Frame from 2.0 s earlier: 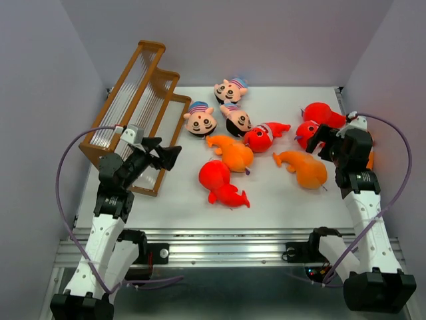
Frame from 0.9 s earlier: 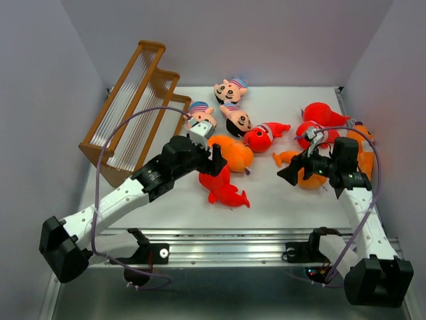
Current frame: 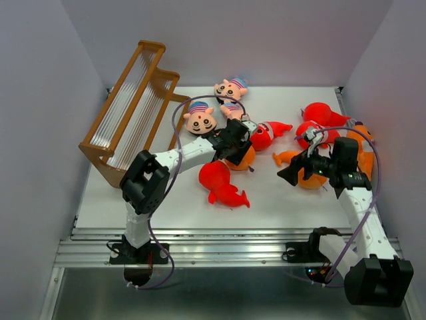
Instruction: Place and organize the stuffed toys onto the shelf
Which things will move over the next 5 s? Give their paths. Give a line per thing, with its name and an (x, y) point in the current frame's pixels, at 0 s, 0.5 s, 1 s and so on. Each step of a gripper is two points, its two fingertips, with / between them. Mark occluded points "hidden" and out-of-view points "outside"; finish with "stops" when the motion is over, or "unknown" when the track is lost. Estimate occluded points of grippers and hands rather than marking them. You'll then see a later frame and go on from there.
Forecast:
orange plush shark 1: (235, 152) (237, 149) (237, 149) (237, 149) (235, 148) (226, 143) (208, 131) (191, 132) (185, 134) (188, 130) (192, 123)
striped-hat plush doll 1: (200, 119) (200, 118) (200, 118) (200, 117) (200, 117) (200, 117) (200, 118) (202, 118) (204, 116) (210, 111) (216, 106)
robot's left gripper: (231, 154)/(240, 160) (235, 155)/(235, 155) (228, 135)/(231, 136) (234, 143)/(247, 150) (242, 146)/(242, 146) (233, 138)/(233, 138) (208, 128)/(208, 128) (195, 129)/(195, 129) (186, 134)/(186, 134) (199, 126)/(199, 126) (198, 118)/(198, 118)

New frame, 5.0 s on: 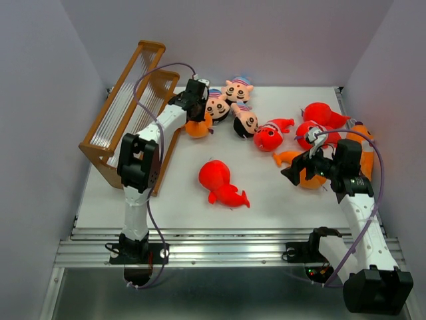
orange plush shark 1: (192, 123) (173, 106) (174, 101) (174, 102) (173, 103) (173, 102) (172, 102) (171, 102) (167, 101) (163, 100) (163, 100)
robot's left gripper: (198, 118)/(198, 118) (179, 100)/(179, 100) (180, 95)/(180, 95) (179, 97)/(180, 97) (175, 97)/(188, 95) (174, 93)/(188, 90) (182, 94)/(192, 94) (191, 94)/(201, 95) (188, 103)/(198, 103) (179, 103)/(191, 104) (183, 101)/(196, 102)

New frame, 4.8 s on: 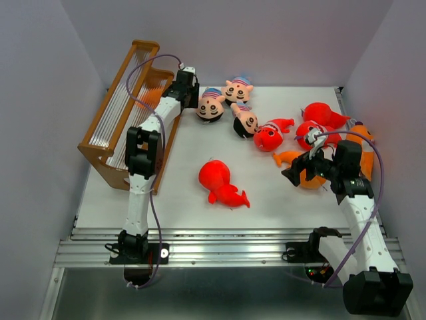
orange plush shark 2: (305, 169) (305, 169) (305, 169) (305, 169) (305, 169) (303, 170) (279, 175) (267, 181) (265, 183) (264, 182) (259, 182)
robot's left gripper: (180, 103)/(193, 104) (189, 91)/(202, 92) (172, 113)/(190, 116) (160, 137)/(179, 141) (159, 138)/(178, 143) (168, 140)/(186, 148) (197, 149)/(208, 160) (243, 163)/(252, 169) (250, 173)/(258, 178) (245, 170)/(255, 179) (247, 173)/(248, 175)
robot's right gripper: (282, 170)/(298, 157) (282, 170)/(299, 157) (285, 168)/(303, 156) (308, 141)/(331, 132) (306, 168)/(324, 157) (311, 176)/(312, 175) (292, 177)/(293, 175) (274, 185)/(275, 182) (276, 183)/(277, 180) (275, 182)/(276, 178) (274, 181)/(275, 177)

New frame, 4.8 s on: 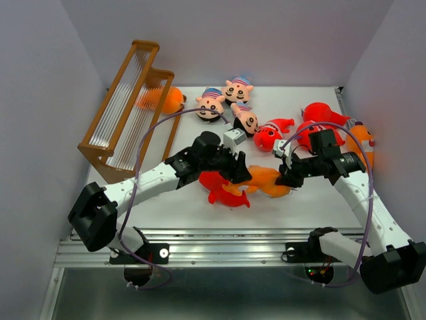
orange plush shark 2: (262, 181) (255, 182) (247, 182) (240, 182) (238, 174) (236, 166) (232, 157) (209, 147) (187, 137) (166, 128) (157, 122)
robot's left gripper: (244, 171)/(252, 178) (246, 175)/(246, 175) (230, 179)/(230, 179) (225, 176)/(225, 176) (223, 171)/(223, 171) (222, 166)/(222, 166) (181, 115)/(202, 122) (161, 115)/(184, 122) (158, 119)/(181, 125) stops
robot's right gripper: (275, 181)/(275, 178) (273, 183)/(275, 174) (269, 191)/(271, 168) (264, 193)/(264, 170) (262, 186)/(262, 169) (259, 171)/(259, 171) (255, 158)/(255, 158) (226, 133)/(226, 133) (201, 130)/(202, 130) (183, 132)/(183, 132) (175, 127)/(175, 127)

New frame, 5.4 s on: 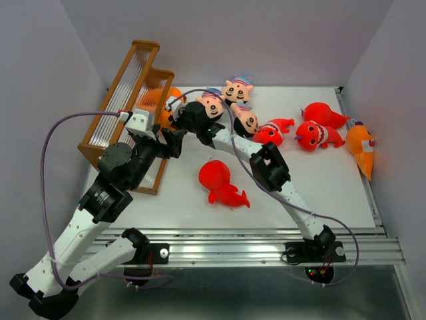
orange plush shark 3: (361, 147) (361, 147) (361, 147) (361, 147) (361, 147) (361, 147) (361, 147) (361, 147) (355, 150) (321, 160) (287, 170)
robot's left gripper: (161, 124)/(183, 130) (162, 124)/(184, 130) (162, 126)/(184, 131) (172, 135)/(193, 143) (181, 144)/(201, 154) (179, 148)/(199, 157) (177, 147)/(197, 156) (179, 148)/(198, 158) (183, 149)/(201, 161) (202, 150)/(218, 160) (228, 148)/(244, 154)
robot's right gripper: (171, 125)/(172, 123) (168, 132)/(177, 118) (173, 131)/(184, 113) (218, 149)/(225, 129) (300, 145)/(322, 136) (334, 144)/(359, 145) (347, 133)/(372, 134) (352, 137)/(371, 137) (363, 138)/(364, 138) (342, 125)/(343, 125) (281, 156)/(281, 156)

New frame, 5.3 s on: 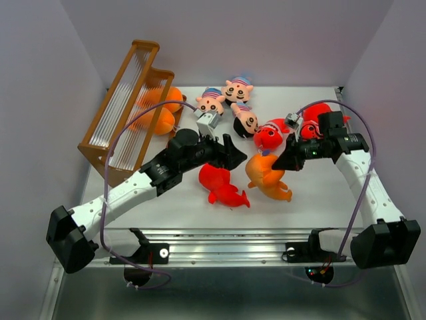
orange plush shark 3: (267, 176) (262, 167) (260, 145) (259, 149) (259, 152) (254, 164) (251, 181) (248, 196) (242, 189) (223, 162) (206, 145)
robot's left gripper: (230, 150)/(246, 156) (233, 171)/(248, 181) (246, 160)/(263, 167) (246, 152)/(266, 156) (260, 155)/(260, 155) (240, 176)/(240, 176) (234, 197)/(234, 197) (239, 197)/(239, 197) (232, 189)/(236, 195) (176, 133)/(200, 146) (153, 133)/(178, 141)
robot's right gripper: (271, 166)/(271, 166) (267, 157)/(267, 157) (268, 134)/(268, 134) (274, 133)/(274, 133) (274, 137)/(275, 137) (278, 156)/(285, 140) (277, 192)/(273, 165) (268, 199)/(263, 181) (259, 189)/(259, 189) (243, 156)/(243, 156) (206, 145)/(206, 145)

